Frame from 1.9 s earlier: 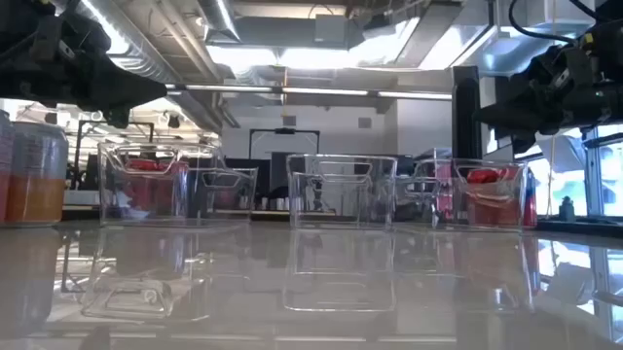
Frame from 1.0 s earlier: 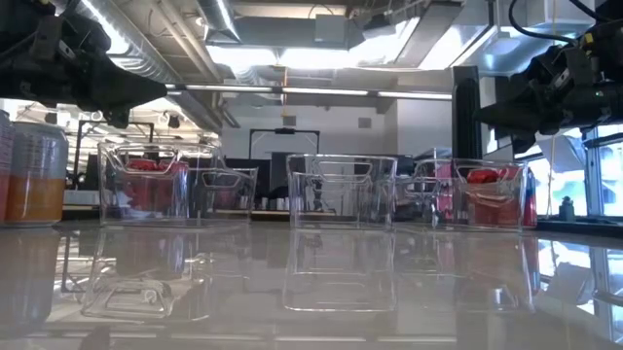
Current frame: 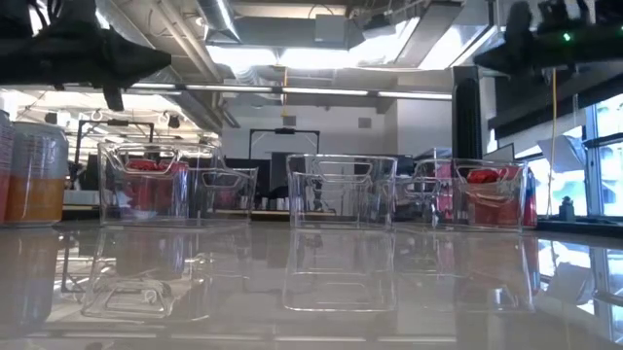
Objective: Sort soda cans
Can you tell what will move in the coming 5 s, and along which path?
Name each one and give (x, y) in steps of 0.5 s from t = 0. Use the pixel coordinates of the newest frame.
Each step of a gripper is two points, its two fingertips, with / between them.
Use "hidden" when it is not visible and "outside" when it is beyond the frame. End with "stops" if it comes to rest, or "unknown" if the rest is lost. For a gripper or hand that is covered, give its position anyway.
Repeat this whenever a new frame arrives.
red soda can: (484, 197) (484, 197) (484, 197) (484, 197) (484, 197) (484, 197) (484, 197) (483, 195) (478, 185) (474, 175) (454, 157)
robot's left gripper: (172, 62)/(171, 61) (172, 67)/(172, 65) (172, 67)/(172, 65) (174, 80)/(174, 78) (174, 79)/(174, 78) (174, 89)/(174, 87) stops
robot's right gripper: (468, 65)/(468, 65) (442, 76)/(443, 76) (435, 102)/(444, 97) (459, 140)/(474, 133) (464, 152)/(479, 147) (468, 172)/(481, 168) (477, 183)/(484, 178) (479, 186)/(485, 182) (473, 178)/(480, 174) (466, 163)/(475, 159) (437, 136)/(448, 134)

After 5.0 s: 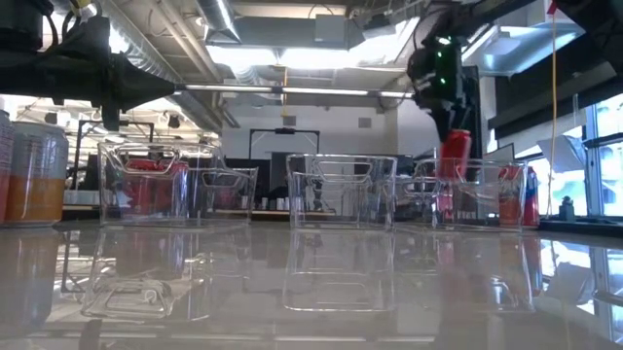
red soda can: (454, 157) (415, 138) (414, 192) (429, 202) (435, 208) (429, 207) (426, 207) (428, 208) (429, 209) (430, 208) (431, 203)
robot's right gripper: (437, 136)/(448, 134) (402, 117)/(410, 119) (406, 114)/(410, 116) (407, 112)/(411, 116) (420, 124)/(432, 130) (421, 149)/(436, 152) (417, 190)/(442, 193) (420, 212)/(446, 215) (424, 218)/(451, 219) (419, 211)/(444, 213) (424, 209)/(451, 207)

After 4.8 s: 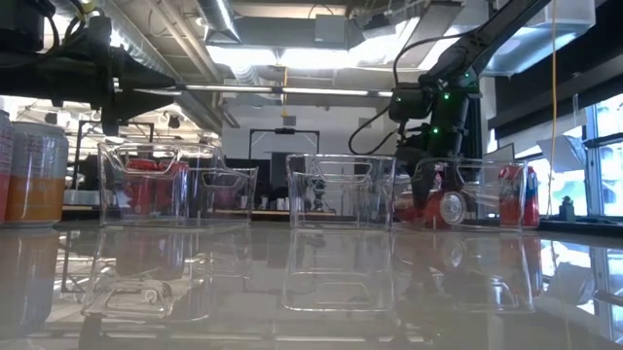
red soda can: (431, 207) (430, 197) (430, 187) (417, 158) (386, 101) (349, 72) (333, 55) (330, 64) (328, 69) (321, 66) (314, 63)
robot's left gripper: (174, 101)/(175, 86) (173, 102)/(175, 87) (173, 98)/(175, 83) (167, 55)/(169, 42) (195, 35)/(204, 16) (272, 28)/outside (302, 50)/(312, 7) (305, 60)/(315, 21) (303, 62)/(313, 26) (302, 65)/(314, 19) (296, 80)/(311, 38)
robot's right gripper: (418, 207)/(443, 208) (426, 213)/(449, 212) (436, 218)/(454, 215) (411, 143)/(427, 150) (382, 101)/(391, 116) (345, 76)/(349, 95) (332, 66)/(334, 85) (327, 76)/(330, 94) (326, 76)/(329, 95) (318, 80)/(321, 99) (314, 64)/(315, 89)

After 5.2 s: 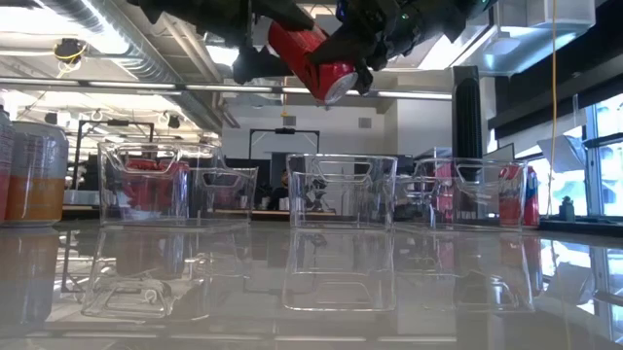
red soda can: (311, 61) (303, 71) (296, 55) (288, 12) (281, 3) (283, 7) (285, 11) (288, 14) (298, 14) (375, 72) (417, 157)
robot's left gripper: (302, 73)/(314, 30) (303, 70)/(312, 37) (294, 46)/(300, 12) (279, 10)/outside (273, 8)/outside (273, 26)/outside (280, 26)/outside (281, 26)/outside (276, 28)/outside (260, 64)/(268, 22) (262, 64)/(270, 20)
robot's right gripper: (310, 58)/(310, 84) (307, 63)/(308, 92) (361, 45)/(362, 63) (352, 20)/(353, 47) (350, 5)/(351, 33) outside/(348, 14) outside/(324, 12) (292, 1)/(301, 12) (311, 2)/(319, 12) (376, 73)/(387, 74) (411, 150)/(423, 154)

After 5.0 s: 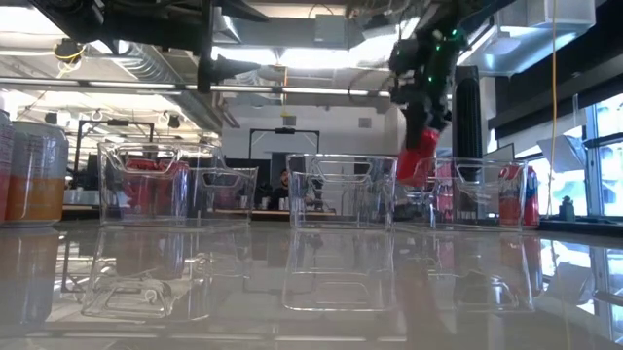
red soda can: (417, 157) (413, 180) (411, 193) stops
red and black soda can: (169, 191) (169, 191) (169, 191) (169, 191) (169, 191) (169, 191) (169, 191) (169, 191) (169, 191) (169, 191) (172, 171)
robot's left gripper: (262, 64)/(270, 20) (262, 64)/(270, 20) (262, 65)/(270, 21) (218, 85)/(240, 61) (166, 113)/(195, 114) (166, 143)/(193, 145) (166, 146)/(189, 152) (165, 167)/(187, 173) (160, 172)/(181, 178) stops
robot's right gripper: (411, 150)/(423, 154) (409, 183)/(422, 184) (407, 168)/(421, 168) (395, 109)/(408, 115) (355, 108)/(365, 116) (361, 134)/(370, 142) (358, 130)/(367, 141) stops

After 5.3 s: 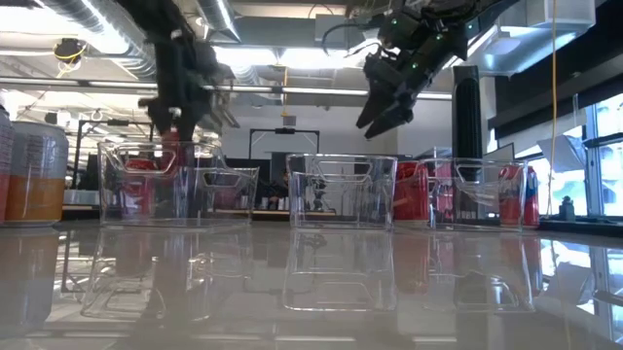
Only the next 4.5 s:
red and black soda can: (174, 156) (229, 82) (270, 66) (262, 116) (266, 154) (272, 175) stops
robot's left gripper: (171, 139)/(188, 143) (217, 72)/(232, 64) (262, 52)/(271, 32) (254, 105)/(259, 87) (255, 149)/(258, 141) (263, 149)/(266, 139) (227, 107)/(227, 89) (214, 167)/(215, 163) (236, 175)/(245, 172) (242, 174)/(252, 169)
robot's right gripper: (357, 123)/(366, 134) (358, 80)/(365, 95) (368, 45)/(368, 68) (382, 70)/(384, 88) (391, 108)/(395, 122) (384, 100)/(388, 116) (343, 59)/(343, 87) (275, 77)/(280, 104) (259, 116)/(265, 138) (262, 125)/(268, 146)

